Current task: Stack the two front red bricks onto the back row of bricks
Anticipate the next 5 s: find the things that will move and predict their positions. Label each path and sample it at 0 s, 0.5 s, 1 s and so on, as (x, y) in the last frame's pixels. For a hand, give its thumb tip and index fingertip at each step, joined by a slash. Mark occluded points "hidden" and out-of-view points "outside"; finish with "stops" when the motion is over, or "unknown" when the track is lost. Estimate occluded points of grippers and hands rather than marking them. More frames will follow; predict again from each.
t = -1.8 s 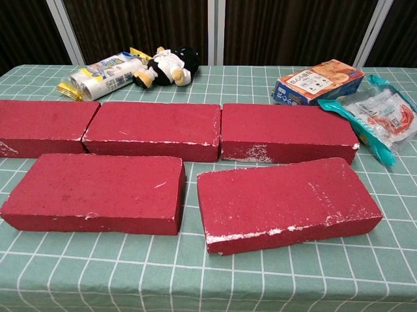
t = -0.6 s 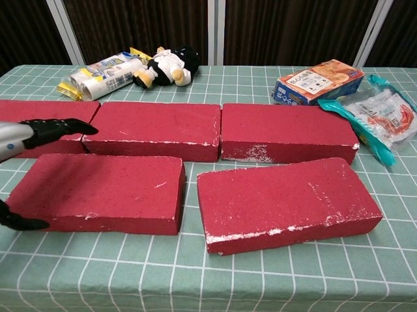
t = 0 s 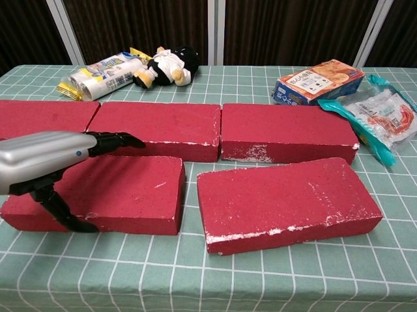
red brick: (96, 194) (96, 194) (97, 193) (96, 195) (82, 164) (77, 116) (84, 102) (85, 109) (82, 109) stops
left robot hand: (98, 229)/(145, 146) (103, 228)/(147, 150) (105, 228)/(148, 152) (104, 230)/(148, 154) (86, 201)/(133, 122) (83, 146)/(126, 78) (90, 124)/(131, 70) (88, 131)/(132, 80) (86, 131)/(129, 80) (85, 130)/(126, 80) (86, 130)/(125, 79)

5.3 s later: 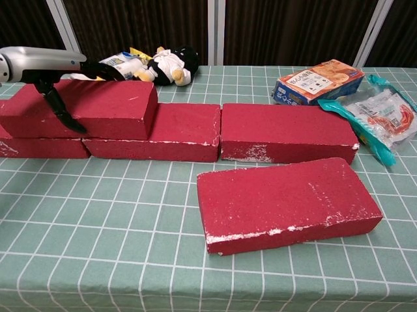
left robot hand: (86, 131)/(125, 81) (88, 133)/(127, 82) (87, 132)/(127, 81) (86, 134)/(126, 83) (84, 134)/(125, 82) (81, 134)/(123, 80) (63, 125)/(109, 64) outside outside outside outside
right robot hand: outside outside outside outside outside outside outside outside (406, 176)/(362, 84) (356, 233)/(285, 144) (327, 239)/(266, 158)

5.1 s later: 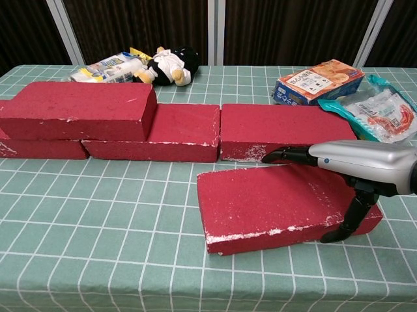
red brick with chipped white edge: (285, 205) (285, 205) (285, 204) (282, 157) (266, 101) (249, 90) (238, 100) (232, 105) (227, 107) (223, 109) (223, 111)
right robot hand: (321, 240)/(262, 161) (310, 241)/(254, 163) (305, 238)/(253, 160) (304, 190)/(253, 108) (283, 131)/(241, 55) (259, 115)/(227, 52) (247, 122)/(219, 64) (240, 126)/(214, 70) (235, 127)/(211, 72) (231, 129)/(207, 73) (230, 131)/(208, 77)

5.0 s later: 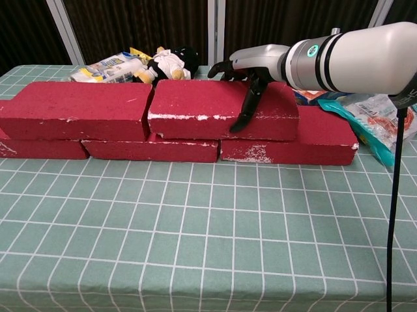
red brick with chipped white edge: (223, 111) (220, 112) (217, 112) (216, 112) stops
right robot hand: (230, 131)/(208, 77) (227, 132)/(205, 78) (225, 133)/(203, 78) (223, 133)/(202, 79) (222, 134)/(201, 80) (221, 134)/(199, 80) (221, 134)/(198, 78) (229, 121)/(205, 61) (305, 107)/(278, 31) (408, 105)/(378, 10) outside

